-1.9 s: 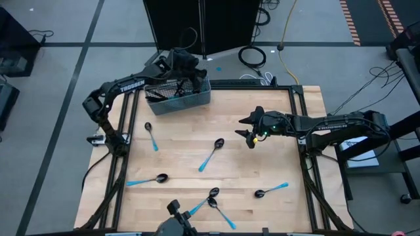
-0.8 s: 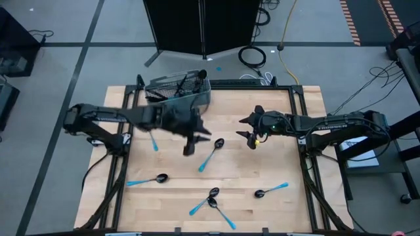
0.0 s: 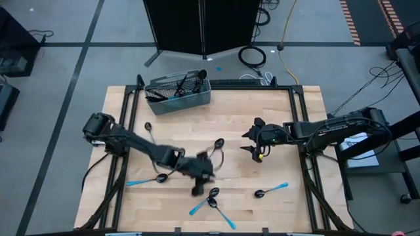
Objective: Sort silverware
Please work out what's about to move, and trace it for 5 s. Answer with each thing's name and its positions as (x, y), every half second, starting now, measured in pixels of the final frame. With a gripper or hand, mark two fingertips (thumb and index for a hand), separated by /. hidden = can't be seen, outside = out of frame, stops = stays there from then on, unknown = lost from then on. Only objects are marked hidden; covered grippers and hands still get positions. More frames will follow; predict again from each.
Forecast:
robot's left gripper: (215, 176)/(215, 181) (226, 209)/(223, 213) (224, 211)/(222, 214) (219, 208)/(217, 212) (219, 210)/(218, 210) (222, 200)/(222, 200) (205, 150)/(204, 150) (192, 95)/(192, 95) (183, 74)/(183, 74) (190, 66)/(190, 66) (201, 67)/(201, 67)
robot's right gripper: (240, 147)/(242, 137) (240, 147)/(242, 136) (241, 151)/(244, 141) (242, 153)/(244, 143) (242, 153)/(244, 142) (242, 150)/(244, 140) (242, 150)/(244, 140) (241, 143)/(244, 133) (242, 132)/(245, 122) (242, 127)/(247, 117) (243, 127)/(247, 117)

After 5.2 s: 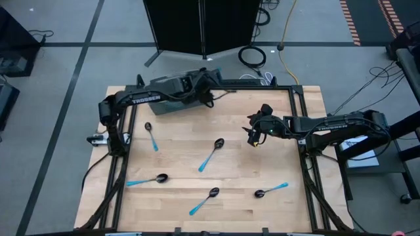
robot's left gripper: (205, 72)/(205, 72) (200, 79)/(200, 79) (205, 84)/(203, 84) (208, 79)/(204, 81) (210, 91)/(209, 96) (187, 143)/(186, 148) (164, 127)/(167, 131) (149, 143)/(153, 144) (146, 137)/(150, 137) (147, 136)/(152, 136) (149, 135)/(153, 135)

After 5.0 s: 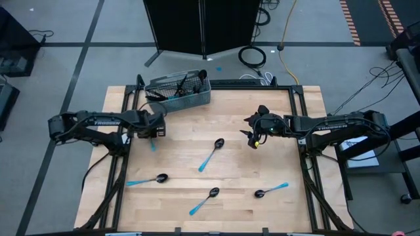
spoon with blue handle: (150, 136) (151, 136) (160, 139) (175, 107) (190, 79) (199, 71) (202, 73) (204, 74) stops
robot's left gripper: (149, 135)/(153, 135) (151, 134)/(153, 134) (163, 137)/(163, 137) (197, 111)/(197, 111) (195, 76)/(195, 76) (206, 67)/(206, 67) (208, 70)/(208, 70) (210, 72)/(210, 72) (210, 73)/(210, 73) stops

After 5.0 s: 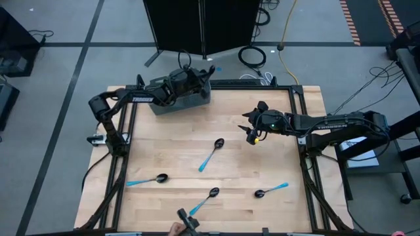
human hand: (180, 232)/(184, 226) (174, 233)/(177, 228) (171, 234)/(175, 229) outside outside outside outside outside outside outside outside
robot's left gripper: (209, 75)/(210, 76) (203, 77)/(204, 79) (200, 75)/(203, 79) (206, 83)/(208, 88) (210, 137)/(210, 142) (221, 168)/(220, 173) (213, 151)/(215, 155) (213, 171)/(213, 176) (215, 192)/(215, 198) (214, 211)/(214, 217) (213, 209)/(215, 215)
robot's right gripper: (238, 125)/(242, 115) (238, 125)/(242, 115) (238, 125)/(242, 115) (238, 125)/(242, 115) (241, 131)/(244, 121) (242, 154)/(243, 144) (246, 159)/(247, 149) (245, 157)/(246, 146) (240, 153)/(241, 143) (236, 163)/(237, 152) (237, 168)/(237, 157)

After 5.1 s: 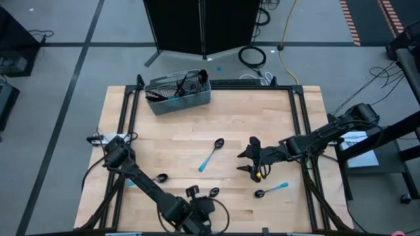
spoon with blue handle: (205, 201) (205, 201) (205, 201) (207, 196) (215, 182) (212, 136) (208, 89) (206, 72) (205, 76) (203, 80) (203, 83)
robot's left gripper: (210, 205)/(212, 210) (206, 193)/(208, 198) (207, 194)/(209, 199) (209, 194)/(211, 197) (220, 181)/(220, 182) (225, 115)/(225, 115) (222, 68)/(222, 68) (211, 63)/(211, 63) (208, 68)/(208, 68) (208, 73)/(209, 74) (203, 77)/(206, 80)
robot's right gripper: (237, 168)/(237, 157) (239, 168)/(239, 157) (241, 167)/(242, 157) (241, 167)/(242, 157) (242, 167)/(243, 156) (242, 159)/(244, 149) (244, 150)/(247, 140) (245, 144)/(248, 134) stops

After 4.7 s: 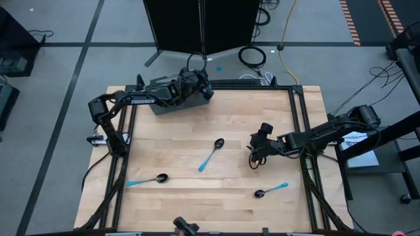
spoon with blue handle: (270, 190) (270, 190) (270, 190) (270, 190) (270, 190) (270, 190) (270, 190) (269, 188) (260, 177) (249, 166) (240, 154)
robot's left gripper: (206, 75)/(207, 77) (199, 78)/(203, 82) (212, 78)/(215, 82) (228, 118)/(229, 124) (226, 135)/(226, 141) (220, 153)/(220, 159) (222, 150)/(221, 157) (223, 146)/(222, 152) (223, 144)/(223, 151) (228, 150)/(227, 157) (228, 148)/(228, 155)
robot's right gripper: (247, 145)/(250, 136) (247, 145)/(250, 136) (246, 145)/(249, 136) (245, 145)/(248, 135) (240, 167)/(239, 156) (254, 185)/(251, 173) (270, 197)/(267, 185) (270, 193)/(270, 187) (257, 175)/(257, 175) (241, 170)/(241, 170) (233, 154)/(233, 154)

